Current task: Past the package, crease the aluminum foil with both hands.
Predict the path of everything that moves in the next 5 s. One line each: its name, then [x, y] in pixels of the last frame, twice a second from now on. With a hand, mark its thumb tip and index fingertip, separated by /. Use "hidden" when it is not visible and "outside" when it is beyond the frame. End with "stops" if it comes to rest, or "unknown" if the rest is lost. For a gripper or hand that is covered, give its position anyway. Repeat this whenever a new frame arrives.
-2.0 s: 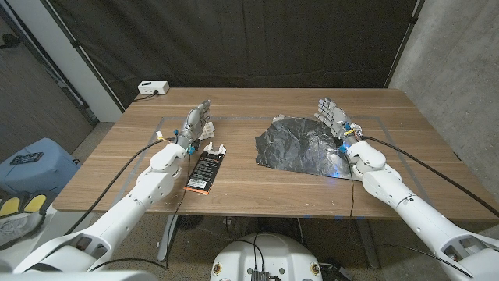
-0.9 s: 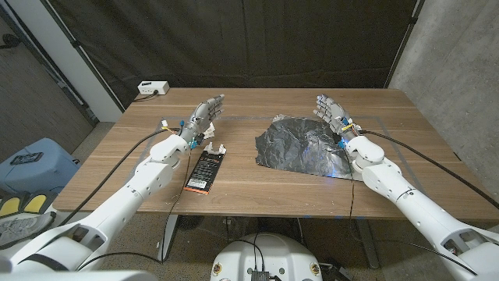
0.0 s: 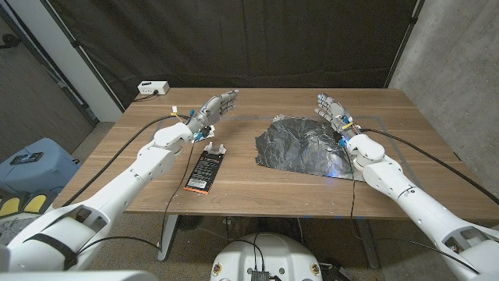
left hand: [228, 95]/[238, 91] [238, 94]/[247, 91] [244, 96]/[255, 92] [252, 98]/[263, 96] [260, 101]/[271, 100] [266, 103]/[278, 103] [270, 106]/[281, 107] [273, 112]/[285, 114] [278, 117]/[289, 119] [280, 120]/[291, 124] [280, 122]/[290, 129]
right hand: [325, 94]/[318, 95] [327, 94]/[320, 94] [332, 93]/[325, 93] [337, 93]/[331, 93] [340, 93]/[335, 92] [342, 93]/[336, 91] [343, 92]/[337, 90] [344, 90]/[338, 88] [345, 90]/[338, 87] [346, 90]/[339, 86] [349, 92]/[340, 89]

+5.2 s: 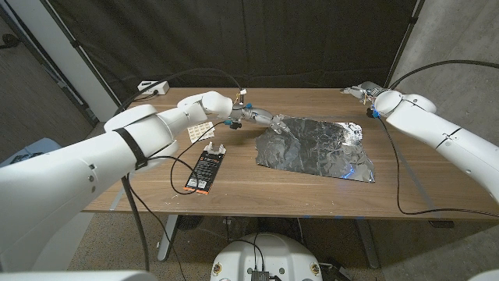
right hand: [350, 93]/[341, 91] [354, 97]/[345, 98] [358, 101]/[350, 104] [359, 105]/[351, 108] [359, 110]/[351, 114] [359, 113]/[350, 119] [359, 118]/[351, 123] [360, 122]/[352, 127] [362, 126]/[355, 131] [364, 130]/[357, 133] [364, 132]/[358, 135]

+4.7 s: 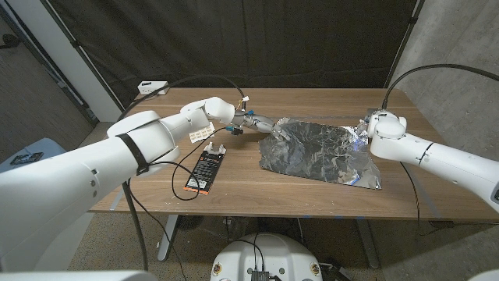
aluminum foil sheet: [318, 153] [319, 154] [320, 155] [322, 155] [324, 153] [326, 152] [328, 150] [329, 147] [332, 145] stops
right hand: [364, 131]/[358, 134] [363, 132]/[358, 135] [363, 132]/[358, 134] [362, 130]/[359, 131] [361, 128]/[359, 129] [360, 123]/[359, 124] [359, 119]/[357, 120] [357, 113]/[356, 114] [356, 106]/[354, 107] [352, 100]/[351, 101] [348, 97]/[346, 98]

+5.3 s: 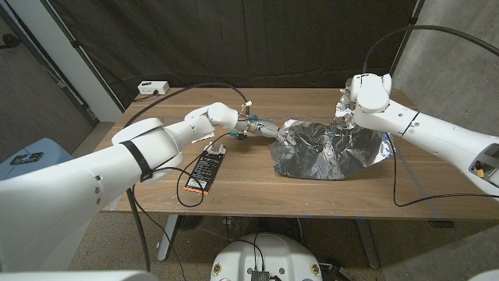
aluminum foil sheet: [331, 142] [329, 142] [324, 144] [321, 144] [317, 145] [313, 146] [309, 148] [306, 149] stops
left hand: [287, 133]/[295, 144] [287, 134]/[295, 145] [286, 135]/[295, 145] [285, 135]/[294, 145] [284, 136]/[293, 146] [283, 135]/[293, 145] [283, 135]/[293, 144] [282, 132]/[292, 141] [282, 128]/[292, 136] [283, 125]/[294, 130] [284, 121]/[295, 125]
right hand: [345, 95]/[343, 96] [338, 95]/[336, 96] [332, 96]/[331, 97] [327, 98]/[326, 98] [323, 99]/[321, 100] [321, 102]/[319, 103] [319, 104]/[317, 105] [318, 107]/[316, 108] [318, 109]/[316, 111] [315, 111]/[314, 113] [310, 112]/[309, 115]

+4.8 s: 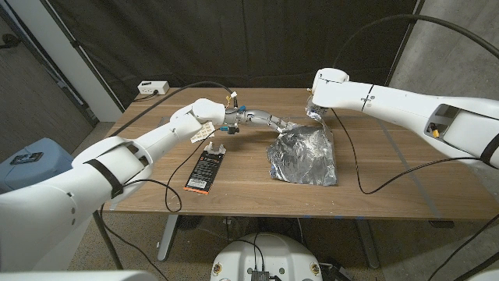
left hand: [285, 123]/[296, 126] [282, 119]/[293, 124] [279, 116]/[290, 121] [275, 112]/[286, 118] [273, 104]/[284, 108] [272, 96]/[283, 99] [273, 92]/[285, 94] [274, 94]/[286, 97] [278, 103]/[289, 109] [281, 114]/[291, 122] [283, 123]/[292, 132]
right hand: [313, 112]/[311, 114] [306, 114]/[305, 118] [299, 116]/[299, 121] [292, 118]/[292, 125] [287, 116]/[290, 126] [286, 113]/[291, 122] [293, 106]/[299, 114] [306, 99]/[311, 108] [320, 93]/[324, 104] [330, 90]/[333, 101] [332, 89]/[334, 101]

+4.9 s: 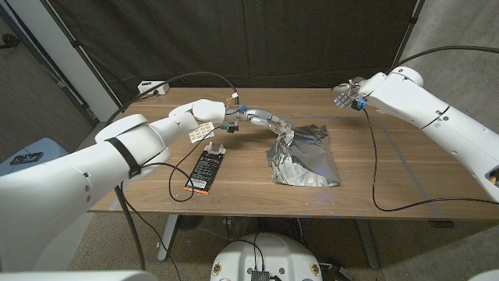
left hand: [283, 123]/[292, 131] [284, 124]/[292, 134] [285, 122]/[292, 132] [288, 123]/[296, 132] [291, 124]/[299, 133] [293, 125]/[301, 133] [292, 126]/[299, 135] [291, 128]/[298, 136] [290, 129]/[297, 138] [288, 128]/[296, 137] [287, 125]/[294, 134]
right hand: [331, 89]/[334, 101] [332, 90]/[334, 101] [334, 91]/[336, 102] [336, 93]/[338, 105] [339, 95]/[340, 107] [340, 97]/[340, 108] [338, 97]/[340, 108] [337, 97]/[339, 108] [332, 97]/[335, 107] [326, 99]/[330, 108] [321, 100]/[326, 108]

